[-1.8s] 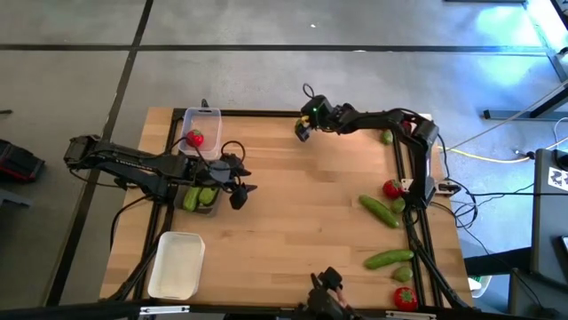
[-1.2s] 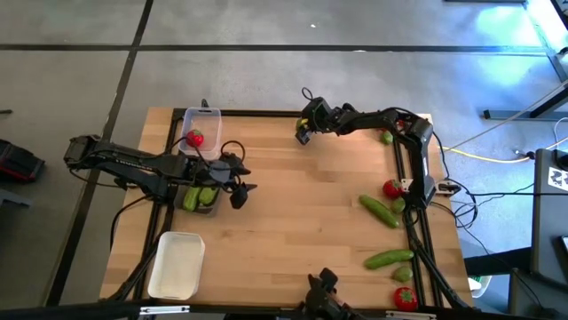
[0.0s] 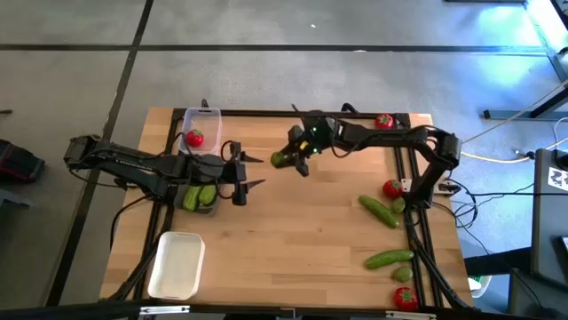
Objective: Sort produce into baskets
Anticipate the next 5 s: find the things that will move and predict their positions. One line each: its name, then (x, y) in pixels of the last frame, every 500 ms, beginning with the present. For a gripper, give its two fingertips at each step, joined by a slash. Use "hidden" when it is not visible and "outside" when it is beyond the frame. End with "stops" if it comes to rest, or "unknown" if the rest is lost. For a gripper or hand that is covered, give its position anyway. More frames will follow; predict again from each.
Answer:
green lime: (279, 159) (274, 175) (273, 183) (272, 186) (269, 190) hidden hidden hidden hidden hidden (173, 251)
robot's left gripper: (264, 163)/(265, 180) (273, 169)/(273, 186) (276, 178)/(276, 190) (274, 182)/(274, 194) (261, 194)/(261, 206) (233, 222)/(235, 234) (194, 251)/(198, 260) (177, 250)/(182, 259) (168, 244)/(177, 257) (175, 248)/(183, 260) (208, 222)/(214, 234)
robot's right gripper: (277, 162)/(277, 157) (274, 179)/(272, 175) (274, 185)/(272, 180) (292, 188)/(287, 175) (323, 189)/(323, 175) (323, 187)/(325, 173) (320, 187)/(322, 173) (319, 187)/(321, 173) (319, 188)/(321, 174) (319, 189)/(321, 176) (336, 176)/(341, 162)

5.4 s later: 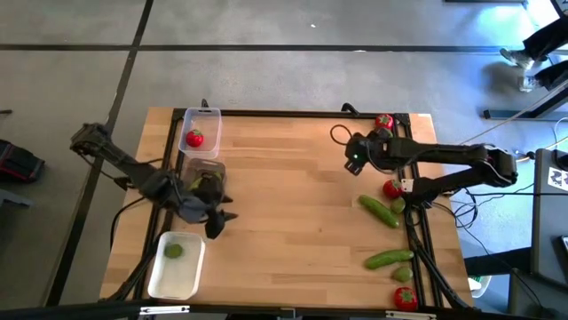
green lime: hidden hidden hidden (386, 137) (386, 137) (386, 137) (386, 137) (385, 137) (362, 144) (338, 151) (314, 163)
robot's left gripper: (233, 202)/(237, 216) (246, 186)/(250, 202) (247, 185)/(250, 200) (247, 185)/(250, 200) (246, 185)/(250, 200) (246, 185)/(250, 200) (246, 185)/(250, 200) (246, 185)/(250, 200) (246, 185)/(250, 200) (247, 185)/(250, 200) (256, 187)/(259, 203)
robot's right gripper: (354, 151)/(364, 139) (369, 136)/(382, 128) (375, 135)/(388, 128) (381, 137)/(393, 130) (381, 141)/(393, 134) (379, 144)/(390, 137) (380, 143)/(387, 138) (383, 139)/(386, 137) (374, 142)/(377, 140) (347, 150)/(349, 148) (312, 167)/(313, 164)

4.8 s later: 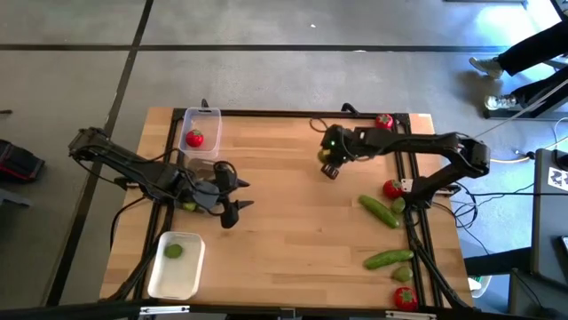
green lime: (324, 155) (300, 174) (287, 188) (282, 196) (280, 196) (279, 197) (252, 219) (225, 240) hidden hidden hidden
robot's left gripper: (250, 186)/(253, 202) (264, 189)/(267, 206) (277, 193)/(278, 211) (282, 187)/(284, 206) (283, 191)/(284, 205) (282, 194)/(283, 206) (261, 207)/(261, 219) (226, 238)/(227, 248) (198, 252)/(201, 262) (186, 251)/(192, 260) (180, 248)/(190, 258)
robot's right gripper: (326, 159)/(328, 157) (299, 179)/(300, 175) (291, 194)/(290, 190) (288, 200)/(287, 195) (286, 197)/(285, 192) (288, 200)/(287, 190) (310, 199)/(309, 186) stops

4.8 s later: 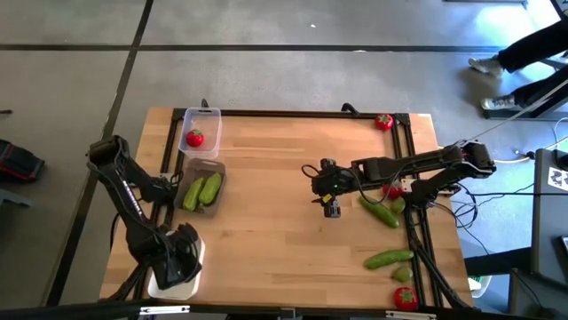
green cucumber: (379, 211) (379, 211) (379, 211) (379, 211) (379, 211) (379, 211) (376, 212) (353, 210) (322, 205) (313, 201) (306, 199)
robot's left gripper: (183, 250)/(190, 258) (177, 250)/(189, 262) (203, 241)/(209, 255) (229, 215)/(234, 232) (235, 213)/(239, 231) (236, 212)/(240, 230) (236, 212)/(240, 229) (240, 204)/(244, 221) (255, 198)/(258, 217) (277, 192)/(280, 211) (292, 187)/(296, 207)
robot's right gripper: (313, 199)/(312, 187) (313, 200)/(312, 187) (313, 200)/(313, 187) (341, 207)/(344, 195) (373, 216)/(379, 205) (383, 219)/(390, 209) (381, 221)/(386, 213) (361, 213)/(362, 208) (325, 210)/(325, 205) (313, 204)/(314, 198) (307, 200)/(308, 194)

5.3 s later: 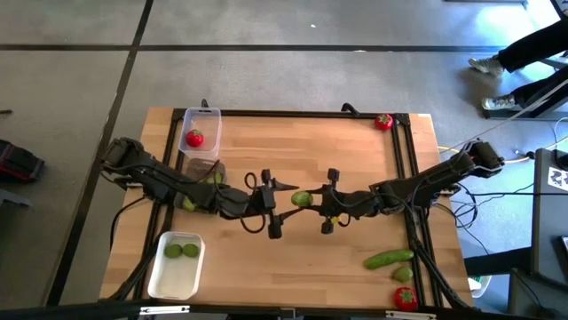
green cucumber: (303, 199) (300, 202) (290, 202) (247, 194) (217, 185) (205, 180) (205, 180) (205, 180) (203, 185) stops
robot's left gripper: (299, 189)/(303, 208) (302, 196)/(304, 209) (297, 198)/(299, 210) (253, 187)/(256, 197) (208, 172)/(214, 178) (192, 176)/(200, 181) (188, 177)/(196, 182) (189, 176)/(201, 185) (230, 181)/(237, 193) (241, 180)/(247, 194) (241, 179)/(246, 194)
robot's right gripper: (302, 200)/(303, 194) (300, 202)/(300, 196) (305, 209)/(306, 193) (323, 207)/(326, 191) (324, 204)/(327, 188) (325, 204)/(328, 188) (325, 204)/(328, 188) (325, 204)/(328, 187) (328, 204)/(331, 188) (356, 185)/(363, 172) (371, 196)/(379, 183)

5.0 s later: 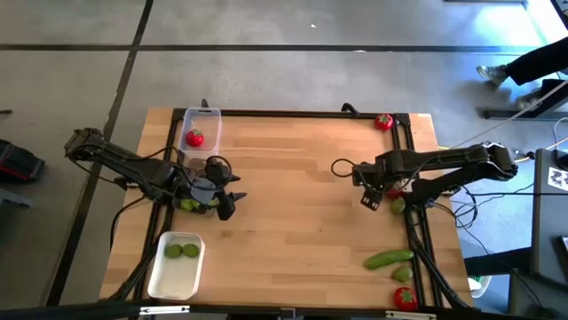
red tomato: (392, 188) (392, 188) (392, 188) (392, 188) (392, 188) (392, 188) (392, 188) (362, 183) (333, 177) (303, 171) (290, 181)
robot's left gripper: (241, 179)/(246, 194) (241, 180)/(246, 194) (241, 180)/(246, 194) (241, 179)/(246, 193) (241, 179)/(246, 193) (241, 179)/(246, 193) (241, 179)/(246, 193) (241, 178)/(246, 193) (241, 176)/(247, 191) (256, 179)/(261, 196) (274, 182)/(276, 200)
robot's right gripper: (371, 196)/(379, 183) (382, 194)/(391, 177) (382, 199)/(391, 181) (384, 191)/(394, 174) (389, 196)/(396, 178) (388, 196)/(394, 178) (389, 192)/(392, 181) (379, 184)/(383, 175) (335, 175)/(340, 167) (304, 173)/(306, 165) (294, 184)/(294, 174)

